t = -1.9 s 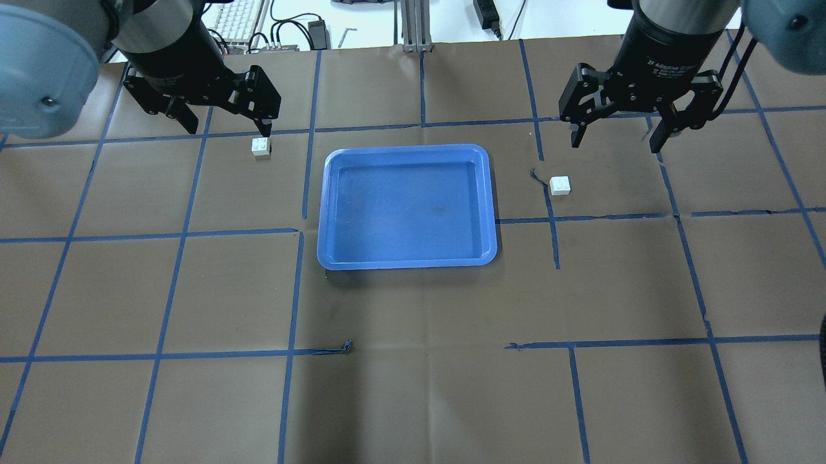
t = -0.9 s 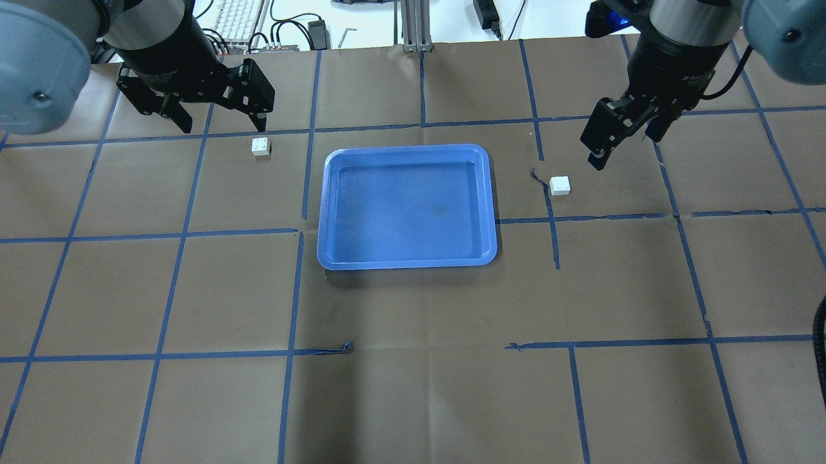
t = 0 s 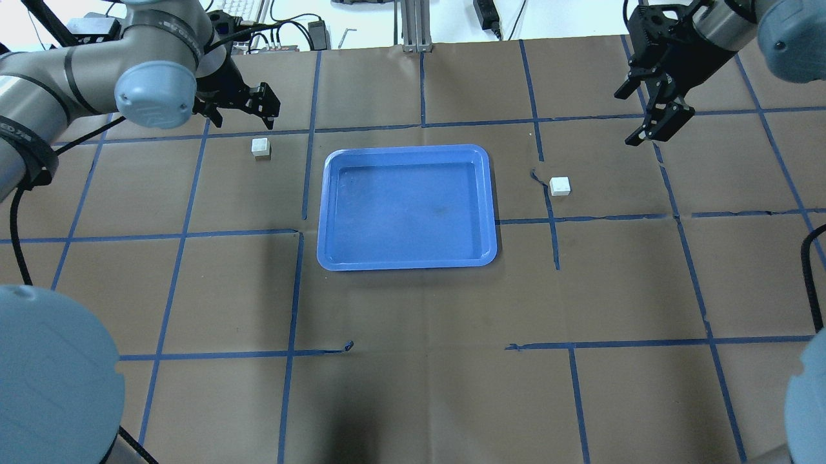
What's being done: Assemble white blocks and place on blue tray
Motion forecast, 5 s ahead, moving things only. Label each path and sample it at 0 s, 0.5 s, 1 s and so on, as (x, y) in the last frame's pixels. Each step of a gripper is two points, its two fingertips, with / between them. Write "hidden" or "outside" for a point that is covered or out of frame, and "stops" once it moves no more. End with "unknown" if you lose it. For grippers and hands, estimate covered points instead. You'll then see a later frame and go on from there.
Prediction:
white block: (261, 147) (261, 147) (261, 147) (257, 145) (277, 142) (327, 160) hidden hidden hidden (395, 214) (395, 214)
white block: (559, 186) (559, 186) (559, 186) (559, 186) (559, 180) (564, 165) (567, 159) (567, 164) (563, 166) (558, 167) (527, 172)
robot's left gripper: (220, 119)/(267, 121) (232, 132)/(272, 134) (241, 144)/(275, 146) (250, 144)/(267, 145) (261, 138)/(278, 139) (329, 155)/(343, 164) (370, 180)/(377, 196) (392, 197)/(392, 214) (396, 204)/(396, 221) (395, 185)/(393, 224) (362, 153)/(362, 195)
robot's right gripper: (628, 141)/(619, 98) (595, 161)/(587, 122) (571, 190)/(567, 152) (568, 197)/(563, 160) (562, 187)/(560, 168) (565, 174)/(564, 159) (574, 162)/(572, 147) (571, 173)/(569, 157) (569, 175)/(567, 159) (565, 176)/(563, 160) (531, 181)/(529, 165)

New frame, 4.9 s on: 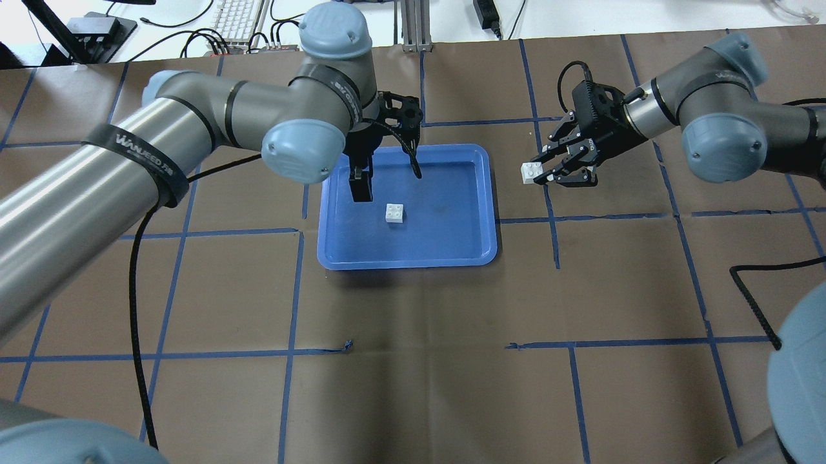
white block: (532, 171) (494, 176) (445, 188) (419, 198) (414, 206) (412, 211) stops
robot's left gripper: (368, 156)/(368, 199) (303, 137)/(323, 179) (253, 137)/(306, 162) (242, 145)/(305, 151) (241, 151)/(306, 150) (236, 140)/(302, 133) (225, 131)/(291, 121) stops
robot's right gripper: (537, 180)/(534, 164) (488, 185)/(486, 170) (440, 196)/(441, 181) (417, 210)/(419, 196) (416, 217)/(418, 203) stops

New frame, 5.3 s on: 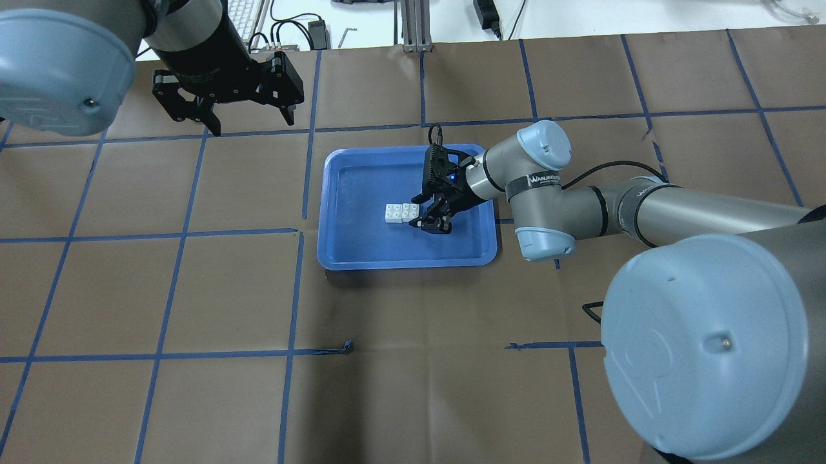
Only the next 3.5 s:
robot's right gripper: (413, 223)/(415, 203) (413, 223)/(416, 197) (418, 205)/(426, 166) (449, 166)/(470, 132) (514, 145)/(552, 120) (571, 137)/(631, 129) (581, 143)/(652, 146) (580, 145)/(651, 149)

